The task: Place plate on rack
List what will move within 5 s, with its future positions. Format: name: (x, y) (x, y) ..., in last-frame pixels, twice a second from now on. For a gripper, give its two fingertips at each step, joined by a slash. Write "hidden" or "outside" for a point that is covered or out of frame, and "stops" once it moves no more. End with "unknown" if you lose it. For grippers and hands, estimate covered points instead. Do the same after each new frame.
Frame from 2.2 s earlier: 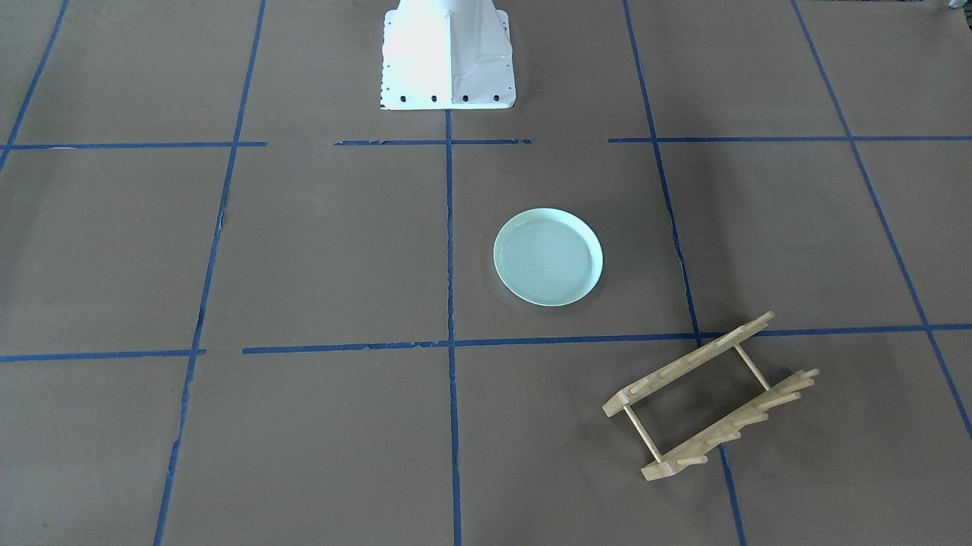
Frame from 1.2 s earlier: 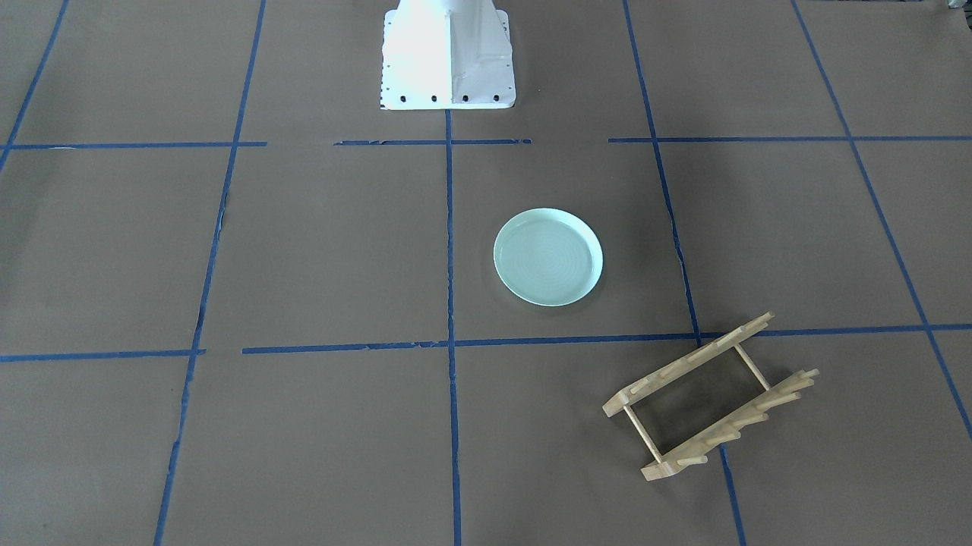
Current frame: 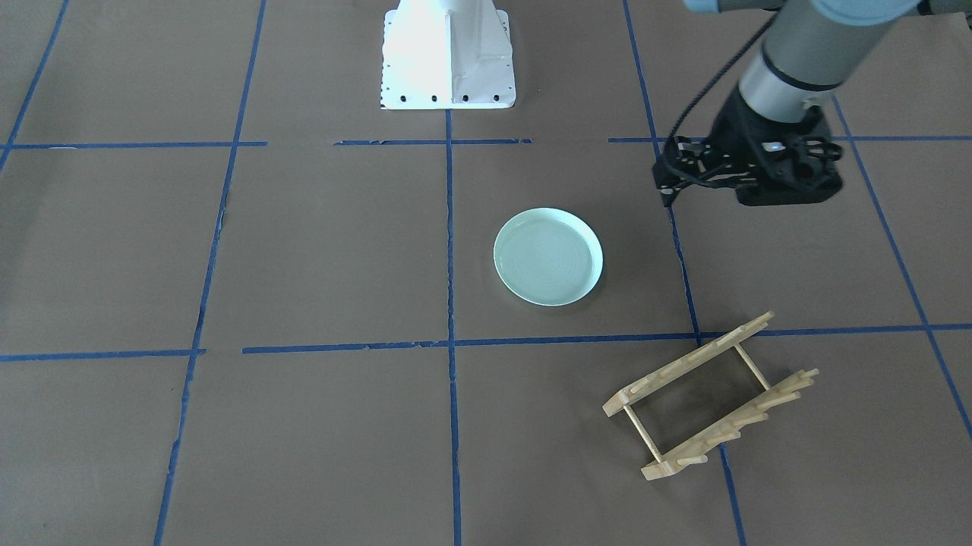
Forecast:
robot's left gripper: (740, 199)/(672, 202) (607, 191)/(547, 198) (549, 217)/(494, 230) (537, 240)/(486, 255) (541, 256)/(491, 270) (534, 265)/(490, 277) (522, 268)/(491, 276) (516, 269)/(489, 276) (514, 269)/(489, 275) (505, 271)/(496, 274) (499, 264)/(498, 264)

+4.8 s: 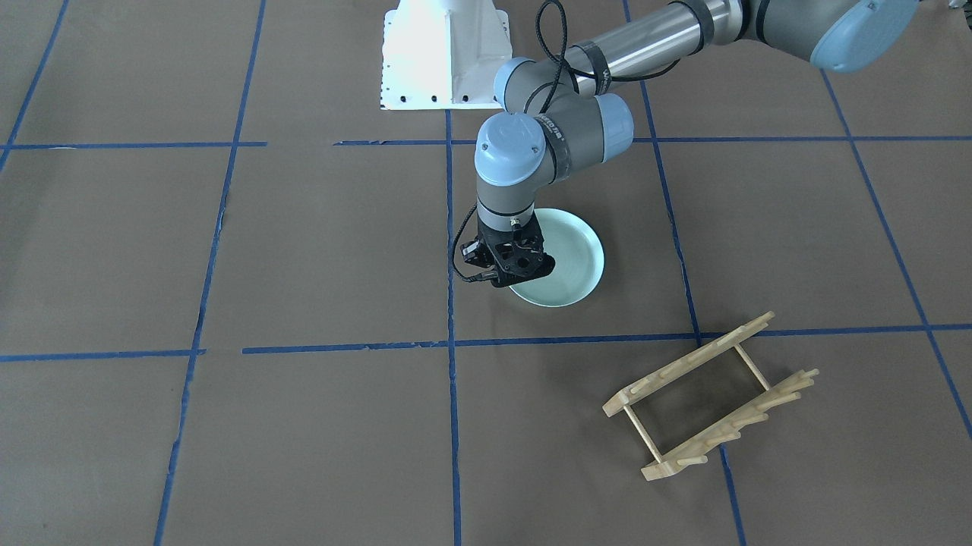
pale green plate: (550, 258) (582, 238) (614, 218) (652, 200) (705, 187) (758, 174) (758, 169) (746, 165) (761, 221) (793, 312) (808, 376)
robot's left gripper: (500, 270)/(499, 271) (508, 242)/(506, 242) (553, 208)/(552, 209) (637, 197)/(635, 198) (718, 168)/(716, 169) (732, 149)/(731, 149) (746, 136)/(745, 136) (751, 113)/(751, 112) (773, 145)/(773, 144) (812, 259)/(812, 257) (823, 326)/(823, 325)

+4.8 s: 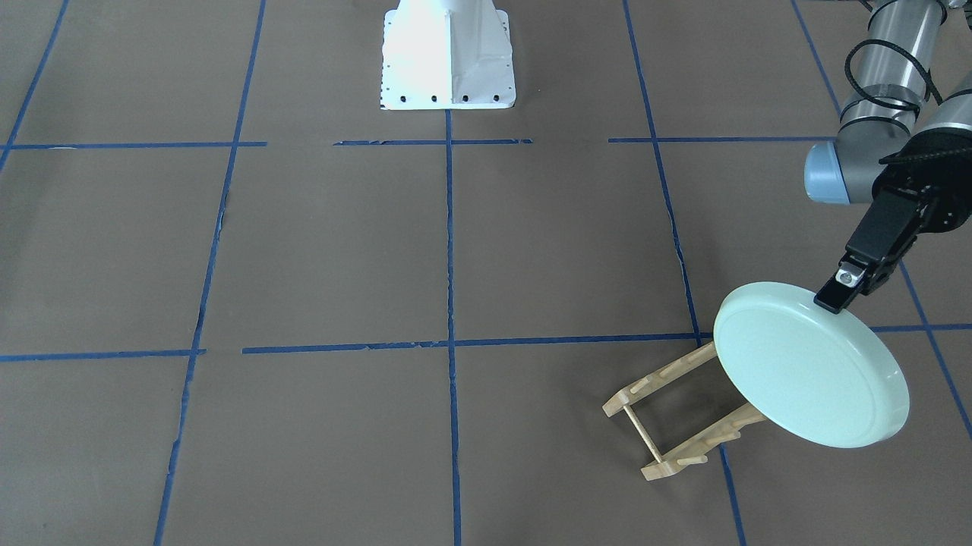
pale green plate: (811, 364) (803, 392) (783, 402) (755, 402) (731, 400) (722, 400) (714, 400) (706, 402) (698, 406) (690, 409) (690, 409)
robot's left gripper: (825, 310)/(825, 309) (815, 342)/(816, 341) (786, 353)/(786, 352) (763, 357)/(763, 356) (733, 359)/(733, 359) (718, 364)/(718, 363) (708, 364)/(708, 363) (710, 369)/(710, 369) (715, 375)/(709, 365) (736, 376)/(726, 354) (764, 387)/(737, 366)

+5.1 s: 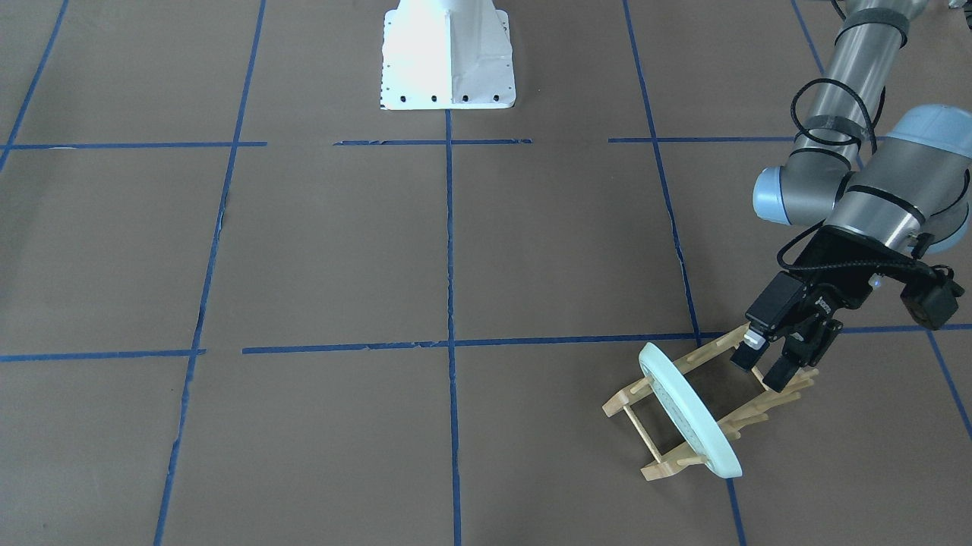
robot's left gripper: (769, 389)/(739, 369) (844, 375)/(789, 359) (923, 330)/(859, 315) outside/(911, 292) outside/(937, 253) outside/(955, 230) outside/(961, 209) outside outside stops

